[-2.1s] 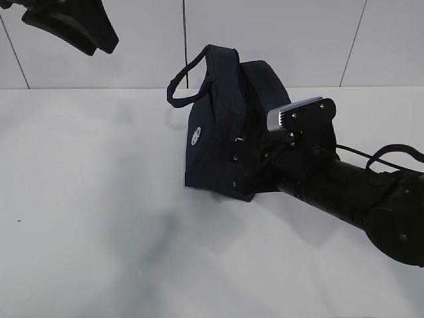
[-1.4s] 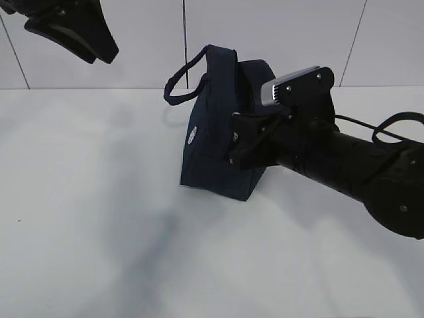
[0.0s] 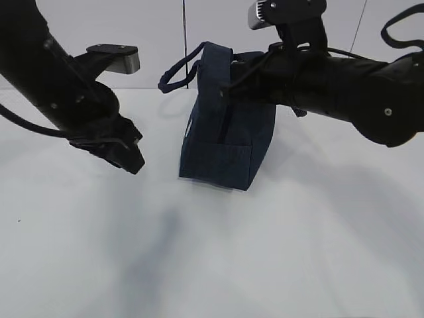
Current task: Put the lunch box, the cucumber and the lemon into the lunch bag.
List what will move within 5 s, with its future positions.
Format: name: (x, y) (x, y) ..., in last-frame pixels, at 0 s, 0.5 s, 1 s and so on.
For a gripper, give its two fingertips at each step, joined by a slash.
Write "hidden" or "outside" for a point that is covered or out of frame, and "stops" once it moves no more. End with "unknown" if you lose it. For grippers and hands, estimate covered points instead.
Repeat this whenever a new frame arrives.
dark blue lunch bag: (228, 118) (229, 115) (231, 113) (231, 113) (232, 114) (233, 116) (234, 117) (234, 118) (235, 118) (237, 120) (238, 125)
robot's left gripper: (130, 161)/(141, 166) (159, 140)/(176, 150) (189, 136)/(207, 146) (203, 128)/(222, 139) (213, 131)/(214, 132) (216, 135)/(216, 136) (217, 138)/(217, 139) (217, 141)/(218, 141) (217, 141)/(218, 141) (218, 143)/(219, 143) (221, 155)/(222, 156)
robot's right gripper: (235, 73)/(235, 73) (236, 66)/(236, 66) (234, 57)/(234, 57) (233, 58)/(233, 58) (233, 57)/(233, 57) (240, 33)/(240, 33) (230, 36)/(230, 36) (243, 31)/(243, 31) (237, 27)/(237, 27) (241, 28)/(241, 28) (240, 31)/(240, 31)

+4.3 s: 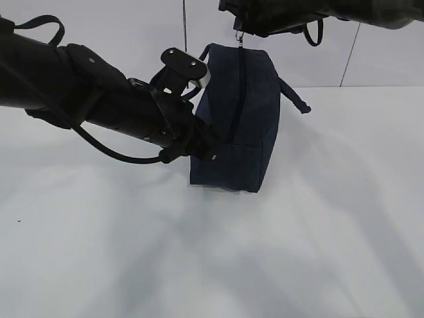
dark blue lunch bag: (236, 119) (238, 122) (238, 130) (241, 131) (243, 131) (244, 129) (244, 129) (244, 129) (244, 129) (237, 132) (221, 136)
robot's left gripper: (218, 142)/(218, 142) (220, 146)/(220, 146) (219, 169)/(219, 169) (221, 162)/(225, 166) (200, 117)/(215, 123) (222, 49)/(244, 47) (237, 58)/(259, 53) (249, 74)/(270, 68) (260, 90)/(277, 86) (251, 109)/(251, 109) (196, 104)/(196, 104)
robot's right gripper: (238, 26)/(238, 26) (239, 27)/(239, 27) (241, 33)/(241, 33) (241, 35)/(241, 35) (241, 34)/(241, 34) (241, 28)/(241, 28) (241, 28)/(241, 28) (241, 28)/(241, 28) (241, 29)/(241, 29) (241, 39)/(241, 39) (235, 40)/(235, 40)

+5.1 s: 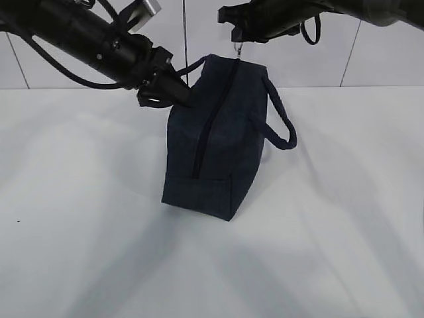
dark blue lunch bag: (218, 136) (213, 140) (211, 145) (210, 147) (211, 144) (210, 144) (208, 144) (203, 146) (200, 148) stops
robot's left gripper: (194, 103)/(194, 103) (187, 116)/(187, 116) (183, 122)/(184, 122) (179, 121)/(181, 120) (177, 74)/(195, 69) (193, 77)/(210, 72) (203, 88)/(204, 87) (200, 88)/(200, 88) (198, 90)/(198, 90) (196, 91)/(196, 91) (195, 92)/(195, 92)
robot's right gripper: (234, 38)/(234, 38) (232, 43)/(232, 43) (231, 60)/(231, 60) (230, 59)/(230, 59) (229, 58)/(229, 58) (229, 58)/(229, 58) (229, 58)/(229, 58) (230, 64)/(230, 64) (230, 81)/(230, 81) (230, 95)/(230, 95) (231, 98)/(231, 98)

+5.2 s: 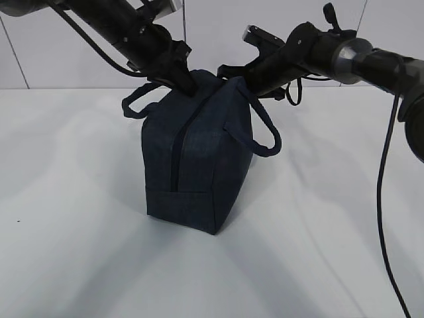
robot's left gripper: (195, 92)/(195, 92) (194, 93)/(195, 93) (186, 95)/(198, 94) (161, 70)/(183, 65) (137, 35)/(164, 33) (83, 31)/(111, 31) outside outside stops
robot's right gripper: (231, 98)/(231, 98) (228, 95)/(238, 98) (229, 63)/(247, 67) (254, 43)/(275, 44) (294, 13)/(320, 10) (357, 2)/(387, 0) outside outside stops

